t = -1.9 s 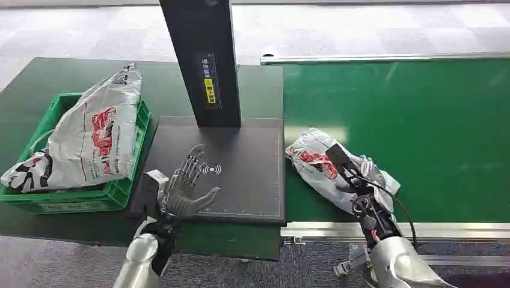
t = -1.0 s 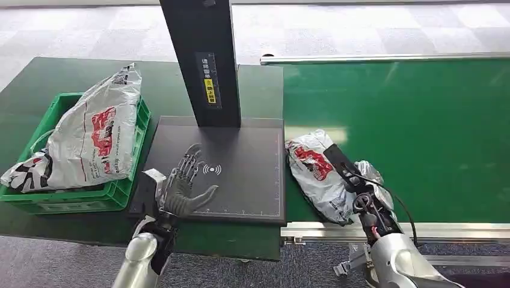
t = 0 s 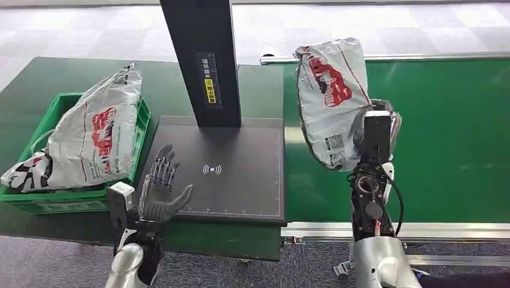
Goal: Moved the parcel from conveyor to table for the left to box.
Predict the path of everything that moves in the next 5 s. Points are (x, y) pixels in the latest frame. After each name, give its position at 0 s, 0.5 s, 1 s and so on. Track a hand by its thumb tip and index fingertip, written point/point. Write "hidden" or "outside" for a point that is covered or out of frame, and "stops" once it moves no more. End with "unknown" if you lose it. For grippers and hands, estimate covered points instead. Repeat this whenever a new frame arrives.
white plastic parcel with red print: (336, 107) (338, 98) (339, 89) (304, 124) (260, 171) (245, 184) (245, 185) (245, 185) (245, 185) (248, 183) (252, 181)
left robot hand: (191, 185)/(171, 146) (184, 175)/(163, 139) (177, 165)/(155, 132) (172, 162)/(149, 130) (167, 162)/(144, 130) (166, 163)/(142, 131) (164, 165)/(142, 133) (179, 172)/(157, 135) (228, 201)/(213, 150) (239, 198)/(233, 155) (241, 187)/(242, 157)
right robot hand: (363, 114)/(375, 102) (375, 107)/(383, 97) (387, 101)/(392, 93) (341, 127)/(345, 116) (281, 161)/(284, 145) (256, 170)/(260, 146) (234, 167)/(240, 117) (244, 142)/(264, 89) (278, 135)/(309, 86) (286, 135)/(319, 87) (288, 138)/(321, 90)

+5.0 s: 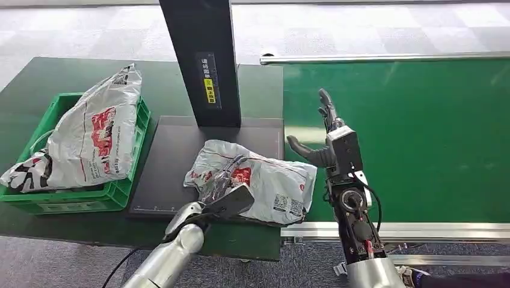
white plastic parcel with red print: (252, 181) (262, 187) (272, 193) (271, 193) (267, 193) (266, 193) (267, 193) (267, 194) (266, 194) (226, 176) (158, 147)
left robot hand: (241, 187)/(242, 157) (246, 175)/(249, 152) (250, 163)/(256, 148) (222, 149)/(229, 145) (225, 166)/(221, 133) (225, 185)/(222, 151) (227, 184)/(227, 156) (226, 184)/(225, 161) (224, 183)/(223, 167) (166, 163)/(169, 149) (69, 129)/(81, 117)
right robot hand: (288, 138)/(321, 90) (306, 143)/(341, 100) (324, 149)/(360, 110) (314, 150)/(351, 108) (289, 142)/(316, 91) (280, 135)/(310, 87) (288, 150)/(316, 106) stops

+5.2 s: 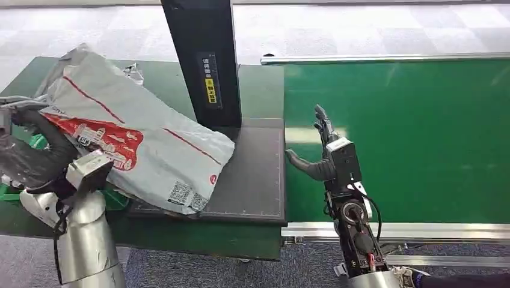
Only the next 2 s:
white plastic parcel with red print: (131, 135) (78, 99) (67, 101) (54, 111) (79, 116)
left robot hand: (30, 115)/(46, 104) (0, 70)/(10, 63) (0, 74)/(3, 69) (5, 112)/(2, 98) (29, 126)/(10, 104)

